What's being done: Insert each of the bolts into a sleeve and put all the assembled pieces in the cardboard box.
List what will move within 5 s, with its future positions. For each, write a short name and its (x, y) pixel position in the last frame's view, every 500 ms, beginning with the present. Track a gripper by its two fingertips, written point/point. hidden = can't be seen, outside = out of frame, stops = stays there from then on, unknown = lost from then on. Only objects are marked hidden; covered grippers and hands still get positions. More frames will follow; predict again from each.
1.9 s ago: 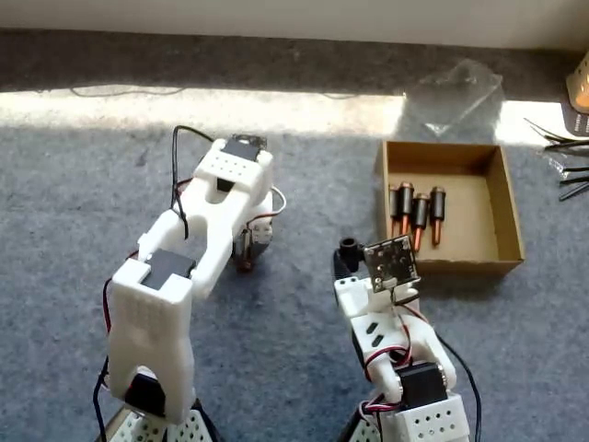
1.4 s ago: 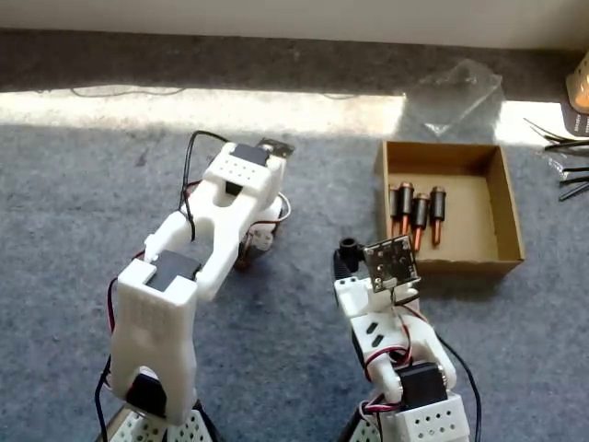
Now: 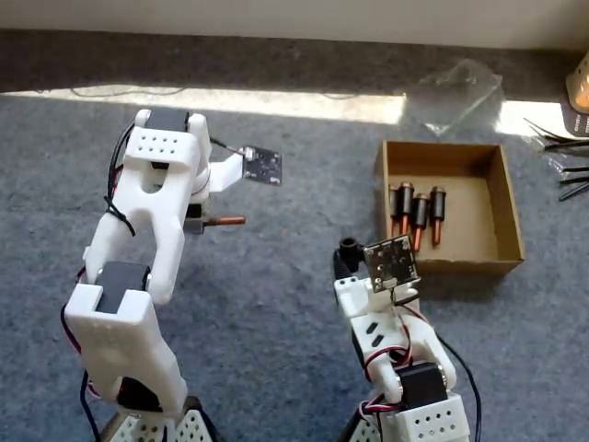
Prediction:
copper-coloured bolt: (212, 222) (215, 229) (218, 236) (218, 239) (218, 245) (218, 245) stops
left gripper: (197, 215)/(197, 229) (201, 221)/(200, 235) (205, 227)/(203, 240) (205, 232)/(203, 245) (204, 239)/(203, 255) (205, 229)/(204, 251) (206, 204)/(206, 229) (207, 180)/(207, 207) (196, 133)/(225, 138) (185, 157)/(214, 161) (191, 224)/(218, 222)

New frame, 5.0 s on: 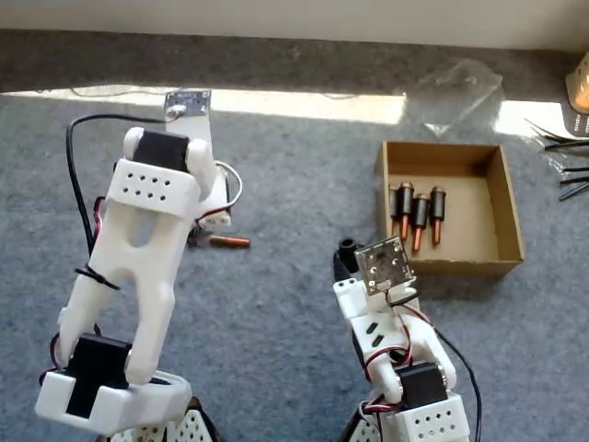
left gripper: (191, 224)/(218, 222) (197, 236)/(221, 224) (196, 245)/(214, 224) (197, 248)/(211, 224) (198, 250)/(211, 226) (201, 254)/(213, 227) (202, 254)/(212, 228) (202, 253)/(211, 228) (202, 253)/(208, 236) (202, 252)/(206, 240) (201, 252)/(207, 241)

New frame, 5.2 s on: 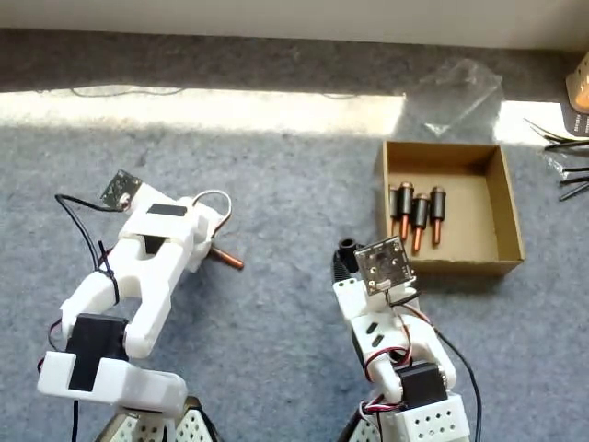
copper-coloured bolt: (214, 252) (210, 248) (211, 266) (212, 267) (212, 266) (208, 244) (203, 213) (199, 186) (199, 165) (217, 166) (245, 180)
black sleeve: (347, 252) (347, 252) (347, 252) (347, 252) (347, 252) (347, 252) (334, 246) (312, 236) (294, 229) stops
left gripper: (201, 252)/(207, 241) (199, 240)/(211, 235) (206, 253)/(219, 253) (208, 254)/(221, 257) (208, 252)/(221, 256) (206, 229)/(219, 233) (200, 199)/(214, 203) (193, 176)/(207, 178) (191, 158)/(207, 158) (206, 158)/(230, 156) (234, 170)/(260, 170)
right gripper: (336, 255)/(358, 248) (336, 255)/(358, 248) (336, 255)/(358, 248) (336, 255)/(358, 248) (336, 255)/(358, 248) (336, 255)/(358, 248) (322, 248)/(345, 240) (300, 235)/(323, 228) (282, 226)/(305, 219) (282, 230)/(305, 222) (282, 231)/(305, 223)

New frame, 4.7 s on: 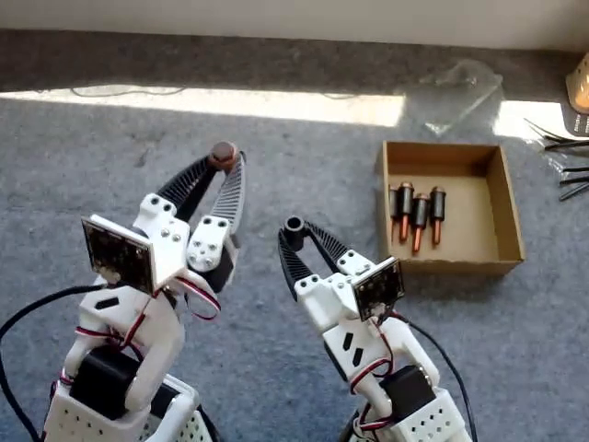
copper-coloured bolt: (225, 167) (259, 189) (288, 203) (289, 188) (284, 181) (288, 178) (294, 177) (297, 175) (296, 180) (296, 183) (296, 190)
left gripper: (213, 158)/(239, 155) (248, 178)/(274, 180) (277, 190)/(301, 196) (277, 176)/(301, 179) (272, 168)/(297, 171) (278, 166)/(303, 169) (285, 165)/(310, 168) (287, 164)/(312, 166) (286, 169)/(311, 171) (286, 174)/(310, 176) (286, 180)/(309, 182)

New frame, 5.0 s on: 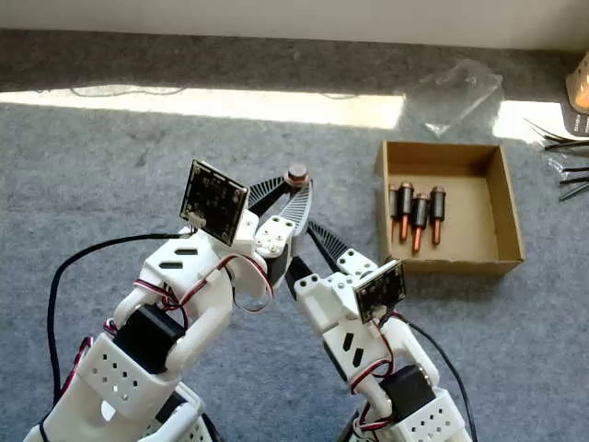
copper-coloured bolt: (296, 190) (296, 195) (295, 203) (294, 210) (293, 216) (292, 218) (292, 224) (294, 231) (304, 228) (310, 227) (310, 228)
black sleeve: (294, 233) (294, 234) (294, 233) (293, 233) (293, 234) (292, 234) (292, 234) (294, 234) (304, 231) (310, 230) (310, 231)
left gripper: (286, 180)/(309, 182) (286, 185)/(309, 187) (286, 193)/(308, 195) (284, 199)/(307, 202) (283, 205)/(306, 208) (283, 207)/(324, 218) (261, 189)/(307, 200) (223, 166)/(259, 172) (176, 170)/(193, 173) (152, 184)/(156, 185) (160, 212)/(165, 212)
right gripper: (283, 231)/(306, 222) (281, 231)/(305, 222) (281, 231)/(305, 221) (281, 231)/(305, 221) (281, 231)/(305, 221) (280, 231)/(304, 220) (280, 231)/(304, 220) (282, 230)/(307, 220) (291, 225)/(316, 217) (297, 223)/(322, 217) (297, 226)/(322, 219)

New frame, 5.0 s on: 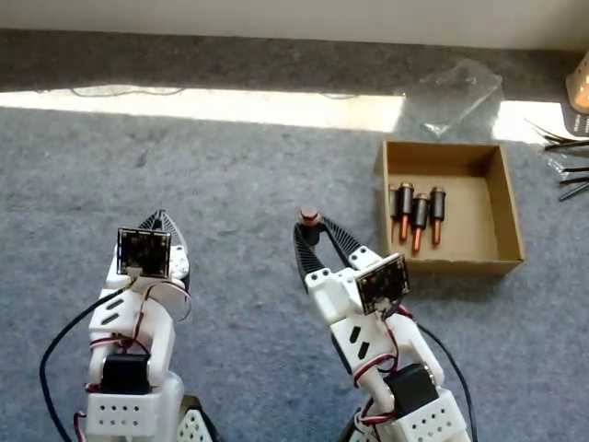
copper-coloured bolt: (310, 228) (348, 221) (398, 215) (428, 202) (453, 192) (461, 195) (457, 205) (454, 216) stops
black sleeve: (310, 231) (348, 225) (397, 218) (428, 203) (453, 188) (462, 185) (459, 195) (455, 206) stops
left gripper: (160, 212)/(165, 212) (166, 268)/(171, 268) (166, 300)/(171, 300) (166, 300)/(171, 300) (165, 301)/(170, 301) (161, 303)/(167, 303) (157, 302)/(163, 302) (153, 301)/(159, 301) stops
right gripper: (297, 226)/(322, 219) (335, 218)/(361, 215) (384, 218)/(410, 216) (414, 200)/(441, 199) (440, 185)/(466, 186) (452, 185)/(474, 187) (449, 195)/(471, 198) (446, 205)/(468, 209) (445, 195)/(471, 198) (445, 173)/(478, 174) (445, 155)/(484, 155)

